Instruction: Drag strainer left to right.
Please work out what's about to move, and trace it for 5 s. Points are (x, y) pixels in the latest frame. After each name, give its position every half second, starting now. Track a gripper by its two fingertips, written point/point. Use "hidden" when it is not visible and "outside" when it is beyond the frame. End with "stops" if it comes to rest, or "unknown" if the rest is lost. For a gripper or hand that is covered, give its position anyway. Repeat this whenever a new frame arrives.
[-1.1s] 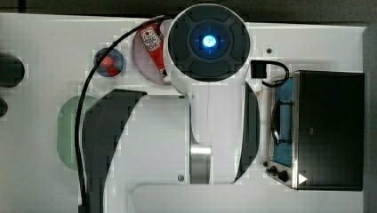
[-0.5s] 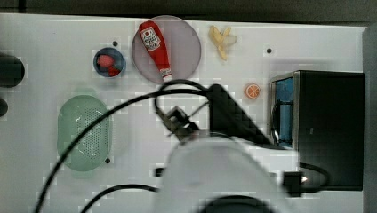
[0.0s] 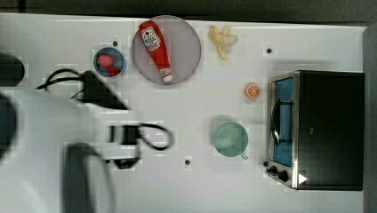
green oval strainer: (84, 133) (84, 133) (84, 133) (84, 133) (92, 128) (91, 128) (98, 127) (113, 128) (136, 130) (164, 129) (186, 128)
gripper: (126, 150)/(100, 119) (58, 157)/(44, 127) (60, 148)/(55, 120) (95, 147)/(94, 123) (107, 143)/(109, 119) (102, 139)/(104, 115) (118, 138)/(121, 115) (128, 142)/(131, 119) (154, 141)/(157, 118) (175, 142)/(177, 118) (201, 140)/(204, 117)

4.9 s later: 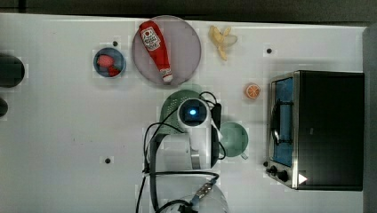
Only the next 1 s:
gripper: (198, 141)/(200, 118) (205, 142)/(205, 119) (193, 137)/(189, 113)

